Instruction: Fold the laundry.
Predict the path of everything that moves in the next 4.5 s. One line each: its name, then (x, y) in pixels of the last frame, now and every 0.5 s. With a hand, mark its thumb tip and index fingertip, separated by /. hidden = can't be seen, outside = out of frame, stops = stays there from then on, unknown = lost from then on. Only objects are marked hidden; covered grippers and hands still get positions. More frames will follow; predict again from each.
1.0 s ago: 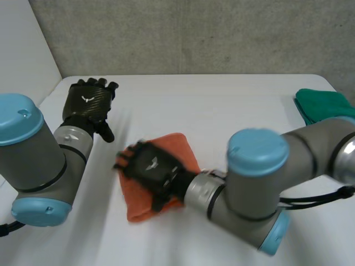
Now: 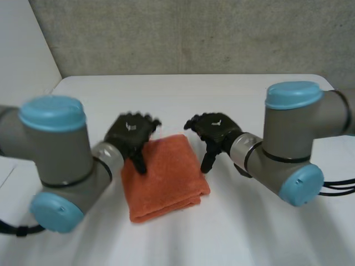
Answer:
orange towel: (161, 176) (161, 176) (161, 174) (168, 162) (211, 139) (260, 128) (269, 120) (302, 105) (329, 103) (331, 105)
left robot hand: (143, 171)/(159, 122) (163, 128)/(192, 72) (169, 126)/(198, 70) (167, 129)/(196, 72) (164, 130)/(192, 74) (161, 134)/(188, 79) (160, 135)/(185, 81) (158, 138)/(183, 85) (158, 143)/(182, 90) (158, 144)/(182, 90)
right robot hand: (204, 170)/(185, 127) (197, 195)/(173, 145) (181, 206)/(156, 165) (187, 184)/(168, 153) (234, 153)/(220, 127) (282, 141)/(269, 118) (289, 125)/(275, 103) (323, 94)/(314, 69) (354, 95)/(349, 69) outside

